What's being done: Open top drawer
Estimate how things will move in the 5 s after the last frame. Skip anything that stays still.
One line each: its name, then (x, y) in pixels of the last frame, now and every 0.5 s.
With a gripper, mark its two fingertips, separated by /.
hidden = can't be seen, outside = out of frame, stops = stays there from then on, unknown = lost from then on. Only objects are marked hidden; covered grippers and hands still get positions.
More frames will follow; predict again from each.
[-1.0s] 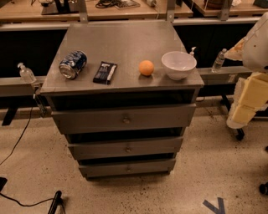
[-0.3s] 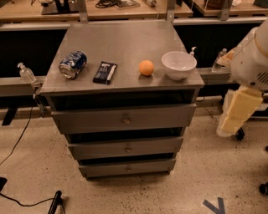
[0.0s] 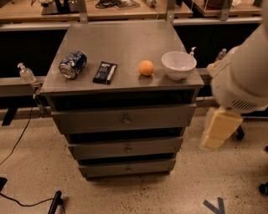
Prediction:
robot gripper: (207, 68)/(203, 148) (189, 80)/(189, 157) (180, 88)/(181, 160) (166, 97)/(166, 163) (152, 107)/(152, 167) (145, 110)/(148, 167) (141, 113)/(148, 165) (140, 105)/(147, 153) (139, 97)/(146, 141) (137, 101)/(141, 131) (137, 104)/(138, 122)

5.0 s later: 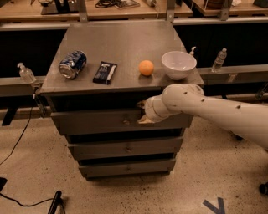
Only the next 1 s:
gray drawer with knob: (124, 114) (124, 122) (125, 130)
robot gripper: (137, 104)/(138, 122) (140, 117)/(143, 132) (142, 130)/(146, 149)

